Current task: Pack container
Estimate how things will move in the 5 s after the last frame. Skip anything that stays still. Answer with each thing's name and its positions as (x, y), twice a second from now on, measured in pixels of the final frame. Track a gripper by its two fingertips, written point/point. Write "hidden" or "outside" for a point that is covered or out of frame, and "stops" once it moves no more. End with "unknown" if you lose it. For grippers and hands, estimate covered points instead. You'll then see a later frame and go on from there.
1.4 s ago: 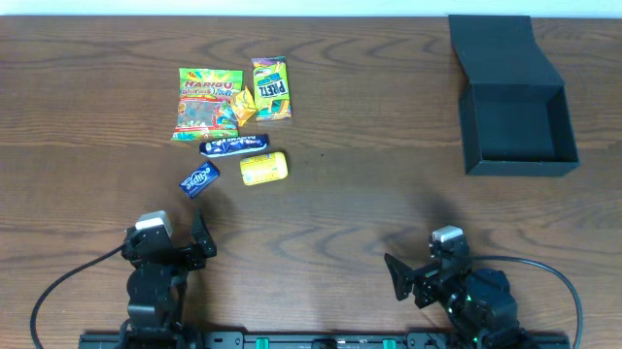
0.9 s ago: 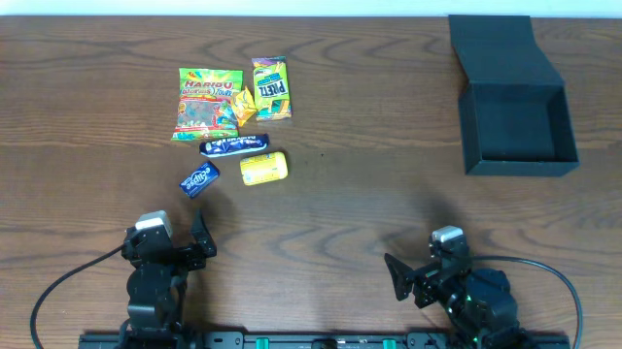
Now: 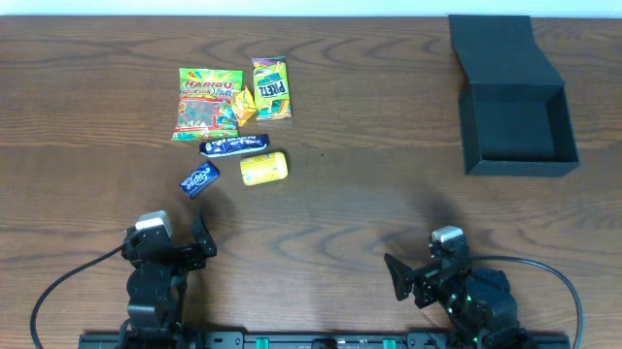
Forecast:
black box with open lid: (513, 97) (513, 97) (513, 97) (513, 97) (513, 97) (513, 97) (513, 97) (514, 100) (460, 104) (384, 108) (373, 112)
right gripper: (386, 255)/(439, 239) (390, 243)/(439, 243) (394, 232)/(439, 246) (402, 214)/(437, 228) (419, 173)/(454, 186) (438, 131)/(469, 142) (450, 126)/(477, 133) (454, 136)/(474, 141) (404, 144)/(420, 147) (337, 153)/(353, 154) (338, 155)/(360, 157)

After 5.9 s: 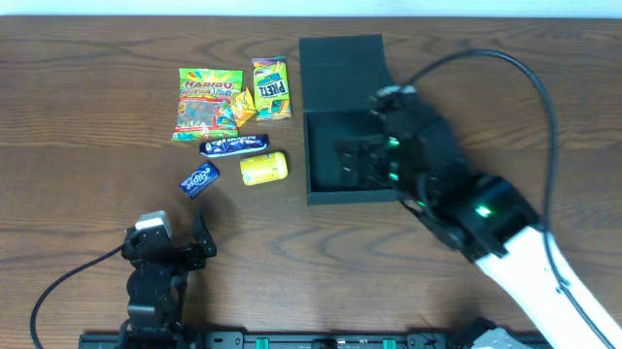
green Haribo candy bag: (208, 104) (208, 104) (208, 104) (208, 104) (208, 104) (208, 104) (208, 104) (209, 103) (206, 97) (201, 88) (229, 80)
left gripper: (129, 229)/(198, 210) (129, 229)/(198, 210) (134, 226)/(205, 210) (139, 215)/(214, 202) (139, 175)/(215, 166) (144, 111)/(216, 105) (159, 100)/(215, 95) (175, 105)/(216, 101) (181, 102)/(210, 99) (182, 93)/(202, 90) (208, 85)/(229, 86)
right gripper: (339, 159)/(371, 163) (404, 217)/(429, 218) (408, 222)/(431, 223) stops

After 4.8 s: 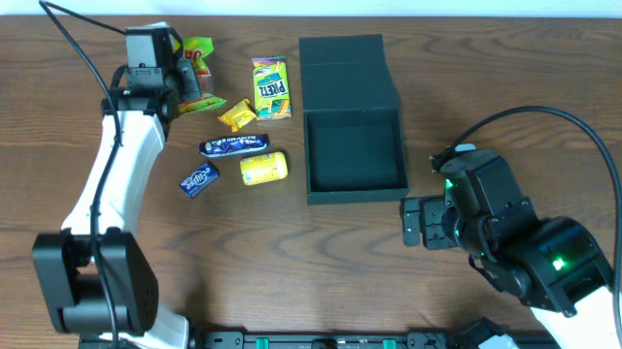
green Haribo candy bag: (191, 77) (278, 91) (333, 112) (364, 132) (379, 147) (370, 152) stops
left gripper: (172, 83)/(193, 80) (257, 95)/(278, 98) (312, 114)/(332, 120) (343, 133)/(362, 140) (358, 143)/(383, 151) (335, 136)/(381, 146) (272, 126)/(333, 139) (256, 141)/(314, 141) (252, 177)/(294, 141) (255, 192)/(286, 142) (255, 188)/(280, 149)

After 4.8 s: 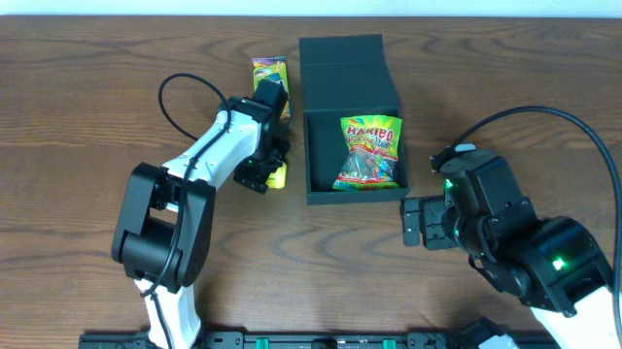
yellow candy bottle: (263, 174) (257, 174) (252, 175) (260, 154) hidden (325, 170) stops
left gripper: (259, 189)/(284, 145) (251, 187)/(275, 155) (245, 185)/(271, 161) (267, 163)/(293, 148) (313, 158)/(344, 166) (313, 165)/(346, 173) (313, 162)/(348, 170) (315, 162)/(352, 170) (314, 167)/(354, 175) (308, 154)/(349, 162) (275, 106)/(321, 116)

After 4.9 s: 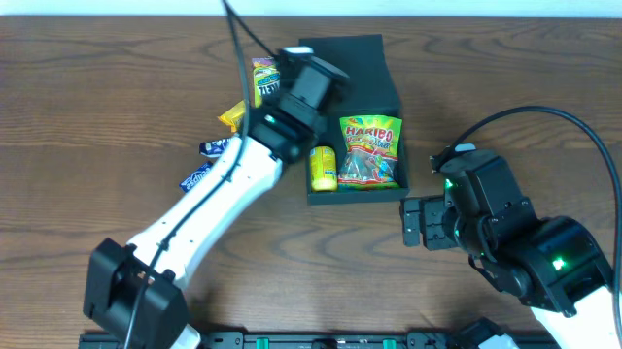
small yellow snack packet: (237, 115) (237, 115) (237, 115) (237, 115) (240, 117) (244, 120) (245, 120) (248, 104) (292, 114) (319, 123) (318, 129)
left gripper: (287, 107)/(332, 118) (229, 102)/(273, 109) (215, 111)/(259, 107) (222, 119)/(260, 110) (226, 124)/(256, 113) (232, 129)/(255, 116) (236, 125)/(256, 114) (239, 109)/(261, 100) (284, 115)/(307, 116) (311, 120)/(335, 127) (311, 124)/(339, 131)

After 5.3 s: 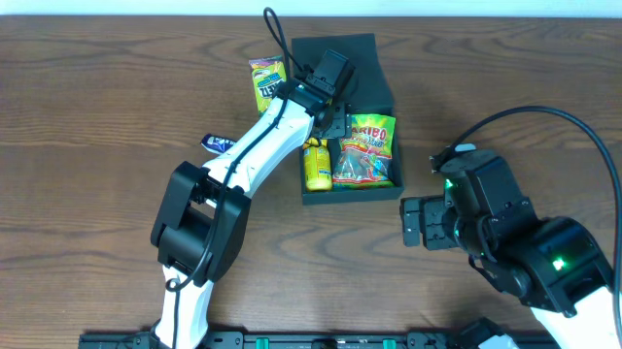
left gripper: (309, 126)/(345, 133) (311, 124)/(345, 130) (334, 137)/(361, 145) (343, 147)/(364, 154) (341, 146)/(360, 152) (337, 143)/(357, 150) (333, 140)/(353, 147) (303, 109)/(330, 117) (257, 77)/(293, 85) (240, 74)/(281, 79) (253, 90)/(295, 93)

